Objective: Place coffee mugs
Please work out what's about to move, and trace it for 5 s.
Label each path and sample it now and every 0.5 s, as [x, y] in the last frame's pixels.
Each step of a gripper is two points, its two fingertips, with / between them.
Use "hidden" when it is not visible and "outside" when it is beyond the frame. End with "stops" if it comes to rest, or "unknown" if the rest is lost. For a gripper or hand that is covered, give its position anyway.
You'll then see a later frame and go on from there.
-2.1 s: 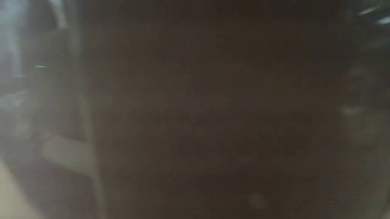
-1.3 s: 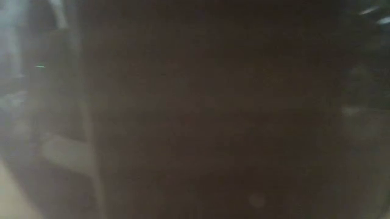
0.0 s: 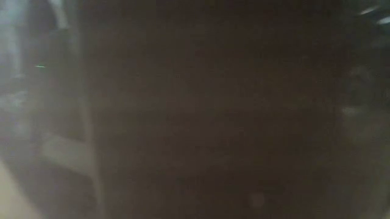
purple and white mug: [195, 103] [195, 103] [195, 103] [195, 103] [195, 103] [195, 103] [195, 103] [195, 103] [195, 103] [195, 103] [184, 103]

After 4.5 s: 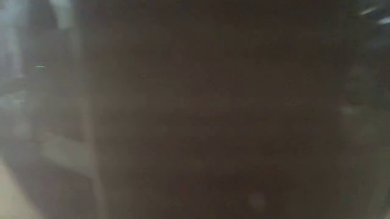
purple and white mug: [195, 103] [184, 103] [171, 103] [273, 86] [314, 79] [262, 85] [248, 96] [243, 107] [246, 111] [248, 114] [249, 116]
right gripper: outside outside outside outside outside [291, 74]/[283, 68] [283, 86]/[275, 81] [272, 102]/[266, 97] [273, 111]/[267, 107] [277, 114]/[265, 107] [286, 98]/[274, 89]

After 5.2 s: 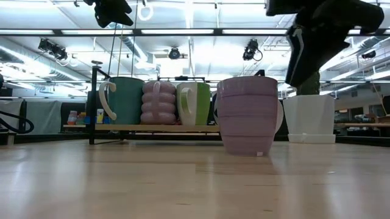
purple and white mug: [249, 116] [238, 114] [238, 114] [238, 114] [238, 114] [239, 114] [240, 114] [242, 114] [247, 114] [252, 113] [253, 113]
left gripper: [133, 24]/[132, 11] [131, 26]/[129, 13] [131, 26]/[129, 13] [131, 27]/[130, 13] [134, 30]/[133, 17] [136, 37]/[135, 26] [125, 28]/[125, 20] [113, 19]/[115, 15] [111, 17]/[113, 14] stops
right gripper: [292, 86]/[286, 82] [286, 115]/[274, 111] [275, 94]/[268, 91] [280, 96]/[269, 92] [289, 98]/[265, 93] [278, 91]/[255, 90] [285, 100]/[263, 96] [291, 109]/[271, 102] [285, 94]/[275, 87] [276, 73]/[278, 67] [269, 71]/[269, 68]

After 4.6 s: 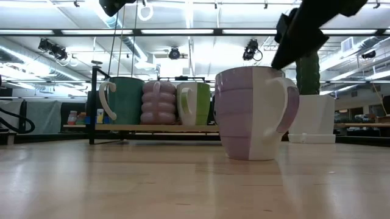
purple and white mug: [253, 113] [253, 113] [253, 113] [253, 113] [252, 113] [251, 114] [246, 105] [236, 97] [231, 98] [230, 102] [231, 104]
left gripper: [111, 16]/[113, 13] [110, 17]/[113, 14] [110, 17]/[112, 14] [109, 18]/[111, 15] [109, 18]/[111, 15] [109, 19]/[111, 16] [106, 19]/[108, 16] [101, 15]/[104, 12] [100, 11]/[102, 8] stops
right gripper: [274, 69]/[278, 63] [267, 72]/[267, 69] [261, 75]/[256, 75] [255, 78]/[247, 81] [253, 84]/[248, 85] [251, 90]/[249, 89] [245, 86]/[244, 85] [234, 83]/[234, 82] [226, 86]/[228, 84] [225, 90]/[227, 88] [228, 94]/[230, 92]

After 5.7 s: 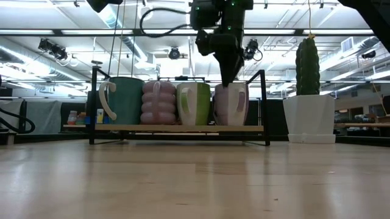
left gripper: [98, 13]/[101, 10] [96, 12]/[99, 9] [102, 13]/[104, 9] [96, 21]/[106, 9] [82, 35]/[104, 10] [83, 48]/[107, 27] [83, 62]/[109, 43] [82, 77]/[111, 61] [79, 90]/[110, 77] [81, 85]/[110, 73] [79, 88]/[110, 74]
right gripper: [225, 87]/[230, 86] [230, 75]/[232, 72] [233, 47]/[230, 42] [245, 34]/[255, 35] [264, 30]/[297, 43] [271, 44]/[304, 60] [278, 58]/[311, 76] [284, 68]/[317, 90] stops

